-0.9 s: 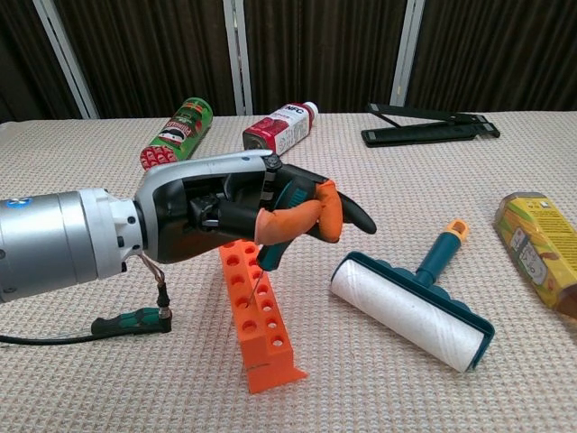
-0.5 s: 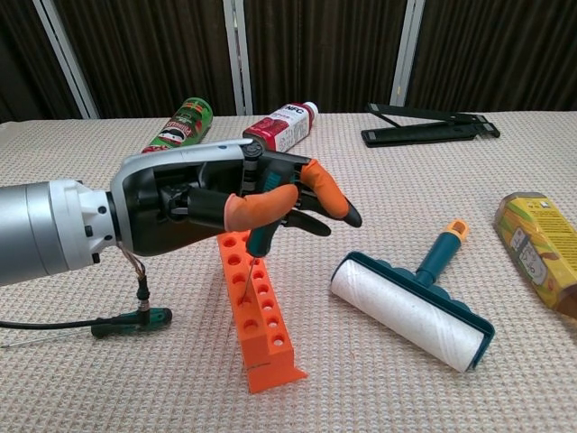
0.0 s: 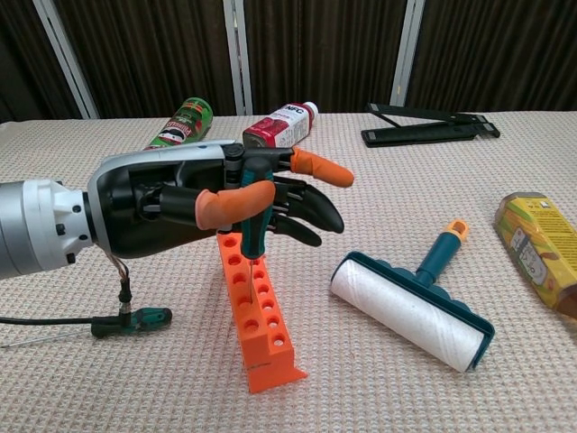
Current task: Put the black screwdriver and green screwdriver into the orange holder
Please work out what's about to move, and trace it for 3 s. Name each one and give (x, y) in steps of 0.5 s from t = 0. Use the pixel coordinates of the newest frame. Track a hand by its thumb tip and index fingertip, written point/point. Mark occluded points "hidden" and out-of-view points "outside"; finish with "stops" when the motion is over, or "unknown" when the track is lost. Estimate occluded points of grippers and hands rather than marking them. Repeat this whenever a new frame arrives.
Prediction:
green-handled screwdriver: (255, 217) (243, 225) (235, 238) (237, 283) (237, 292) stops
orange holder: (257, 308) (252, 320) (256, 318) stops
five-fingered robot hand: (272, 188)/(352, 181) (260, 191)/(345, 175) (250, 212)/(334, 199) (250, 237)/(334, 216) (247, 193)/(332, 192) (217, 109)/(300, 108) outside

